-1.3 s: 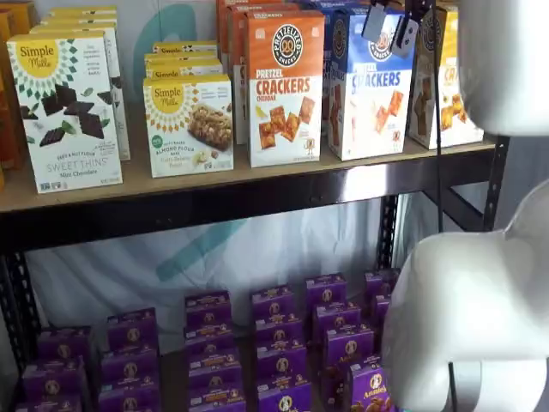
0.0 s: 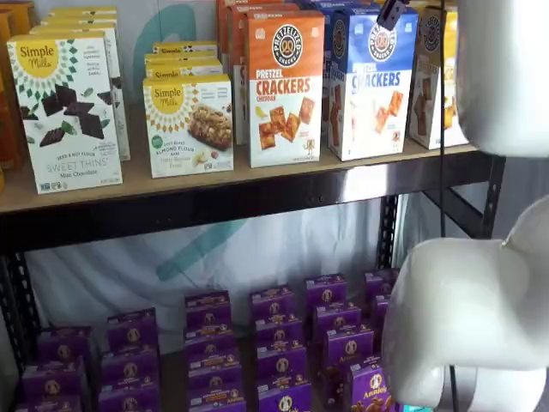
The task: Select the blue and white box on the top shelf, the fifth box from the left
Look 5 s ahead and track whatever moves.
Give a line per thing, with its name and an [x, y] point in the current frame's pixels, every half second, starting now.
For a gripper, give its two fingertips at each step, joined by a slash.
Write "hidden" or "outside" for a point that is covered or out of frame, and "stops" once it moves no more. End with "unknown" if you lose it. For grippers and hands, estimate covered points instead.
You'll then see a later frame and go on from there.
gripper: [381, 23]/[389, 29] [379, 28]/[386, 33] [376, 32]/[384, 37] [374, 37]/[382, 40] [378, 41]/[386, 45] [376, 38]/[384, 42] [376, 40]/[383, 44] [377, 41]/[384, 48] [380, 37]/[387, 46] [382, 31]/[389, 39] [381, 31]/[388, 41]

